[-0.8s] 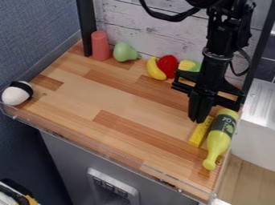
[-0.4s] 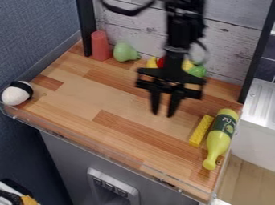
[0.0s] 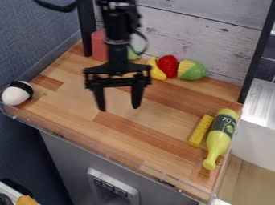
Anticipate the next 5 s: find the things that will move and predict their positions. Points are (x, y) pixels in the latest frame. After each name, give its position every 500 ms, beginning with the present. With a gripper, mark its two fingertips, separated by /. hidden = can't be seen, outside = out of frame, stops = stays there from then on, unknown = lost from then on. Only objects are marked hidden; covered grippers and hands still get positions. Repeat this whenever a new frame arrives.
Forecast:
black robot gripper: (103, 110)/(135, 108) (70, 98)/(103, 96) (63, 98)/(93, 99) (67, 106)/(93, 106) (75, 113)/(91, 111) (83, 109)/(90, 109) (87, 105)/(93, 105) (85, 84)/(91, 84) (83, 63)/(90, 63) (81, 41)/(88, 42) (91, 40)/(98, 40)

